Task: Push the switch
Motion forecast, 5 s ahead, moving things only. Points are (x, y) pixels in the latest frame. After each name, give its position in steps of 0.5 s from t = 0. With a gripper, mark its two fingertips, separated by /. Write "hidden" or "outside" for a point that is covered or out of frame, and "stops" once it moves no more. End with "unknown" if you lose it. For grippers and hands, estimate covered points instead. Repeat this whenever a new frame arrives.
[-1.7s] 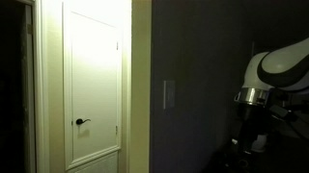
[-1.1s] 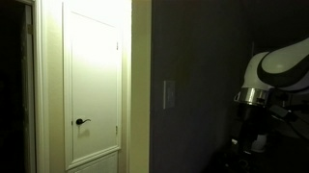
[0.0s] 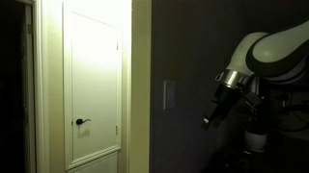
gripper: (214, 127)/(204, 128) (202, 112)/(193, 113) (189, 100)/(183, 99) (179, 95)/(177, 95) (175, 93)/(174, 93) (173, 91)/(172, 91) (171, 92)/(170, 92) (172, 93)/(171, 93) (183, 107)/(183, 107) (203, 124)/(203, 124) (211, 128)/(209, 130)

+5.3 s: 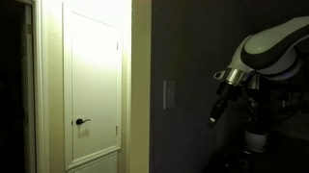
gripper: (210, 127)/(209, 127) (197, 109)/(197, 109) (184, 96)/(184, 96) (177, 90)/(176, 90) (173, 91)/(172, 91) (171, 90)/(171, 90) (172, 91)/(171, 91) (175, 95)/(175, 94) (175, 95)/(174, 95) (174, 94)/(174, 94) (171, 91)/(171, 91)

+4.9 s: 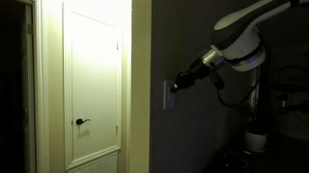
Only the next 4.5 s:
gripper: (172, 92)/(172, 92) (170, 91)/(170, 90) (174, 93)/(173, 93) (174, 94)/(173, 94) (172, 92)/(172, 92) (172, 92)/(171, 92) (172, 92)/(171, 92) (175, 98)/(174, 97) (184, 111)/(184, 111) (208, 129)/(204, 130)

